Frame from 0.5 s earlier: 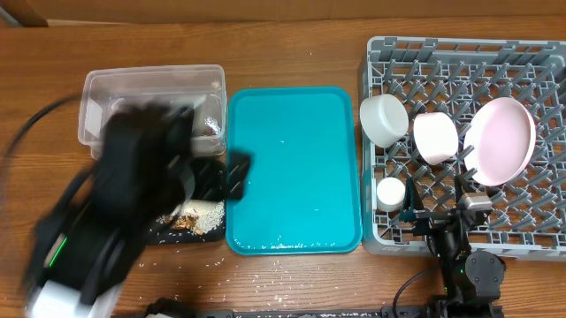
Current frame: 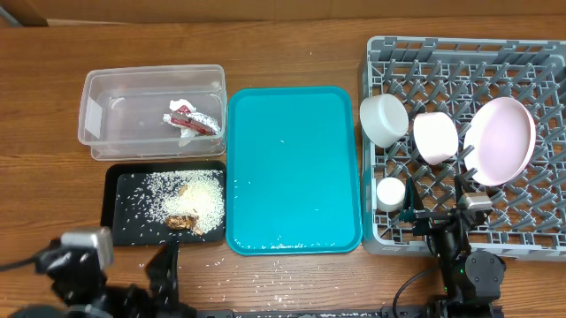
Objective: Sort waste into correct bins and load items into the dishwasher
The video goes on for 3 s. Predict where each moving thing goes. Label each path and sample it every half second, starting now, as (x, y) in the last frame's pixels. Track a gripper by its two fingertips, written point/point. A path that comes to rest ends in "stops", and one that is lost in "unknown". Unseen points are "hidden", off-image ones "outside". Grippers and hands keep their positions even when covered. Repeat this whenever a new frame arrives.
robot's left gripper: (115, 236)/(177, 239) (135, 191)/(184, 183) (147, 194)/(186, 182) stops

